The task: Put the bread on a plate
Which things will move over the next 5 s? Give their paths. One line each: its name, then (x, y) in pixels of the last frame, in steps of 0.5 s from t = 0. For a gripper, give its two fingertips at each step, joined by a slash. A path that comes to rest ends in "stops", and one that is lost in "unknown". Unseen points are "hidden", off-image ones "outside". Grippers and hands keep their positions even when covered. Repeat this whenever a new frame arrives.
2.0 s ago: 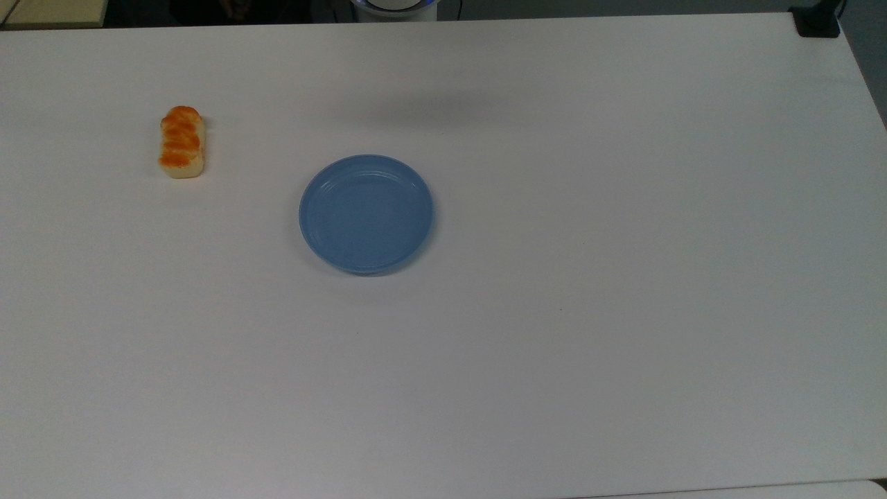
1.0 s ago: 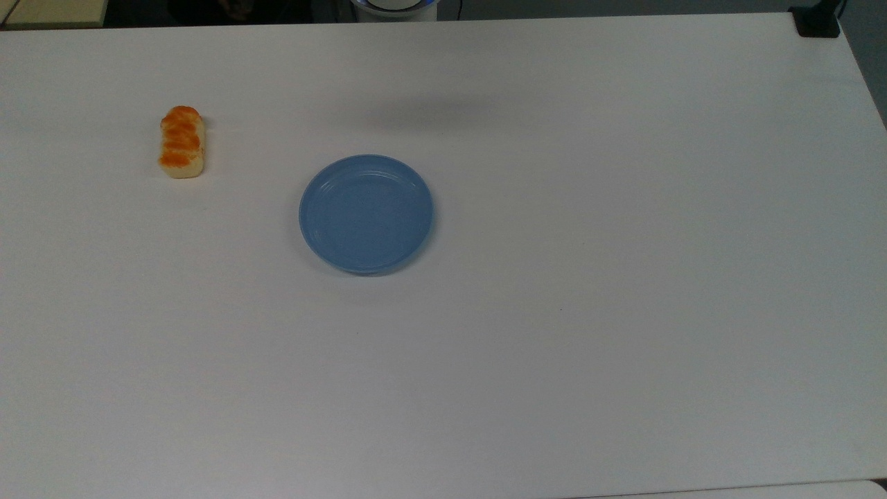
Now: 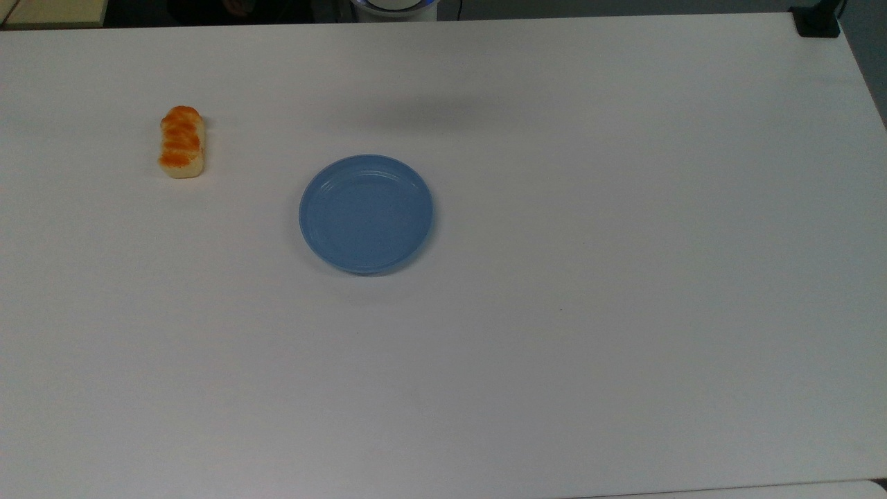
gripper: (253, 9)/(335, 17) (253, 9)/(336, 17) (253, 9)/(336, 17) outside/(309, 4) outside outside (93, 58)/(160, 58) (118, 94)/(179, 90) (141, 124)/(198, 118) (161, 144)/(217, 138) (145, 132)/(202, 129)

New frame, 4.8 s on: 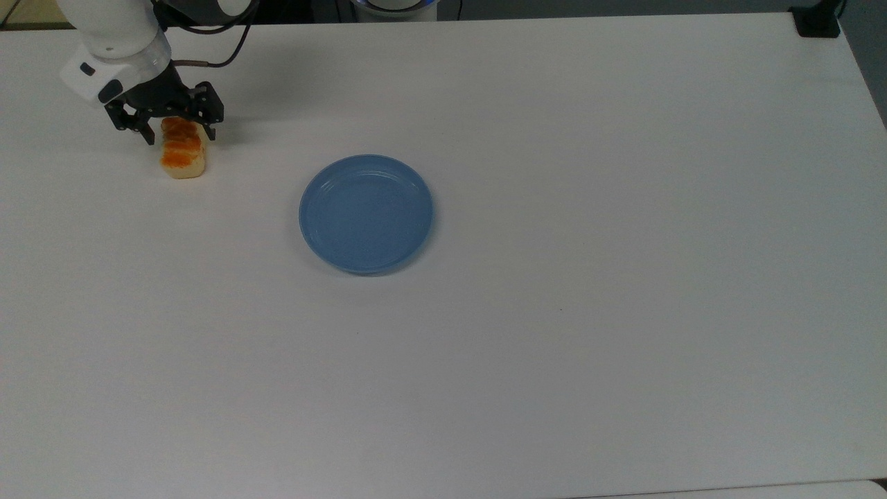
toasted bread loaf: (183, 143) (183, 143) (187, 145) (194, 154) (277, 179) (346, 200) stops
gripper: (149, 137)/(206, 133) (148, 130)/(204, 127) (166, 134)/(206, 134) (178, 143)/(207, 144) (294, 177)/(323, 179) (332, 190)/(359, 192) (334, 192)/(377, 197) (318, 188)/(378, 197) (242, 30)/(318, 44) outside (240, 4)/(323, 19)

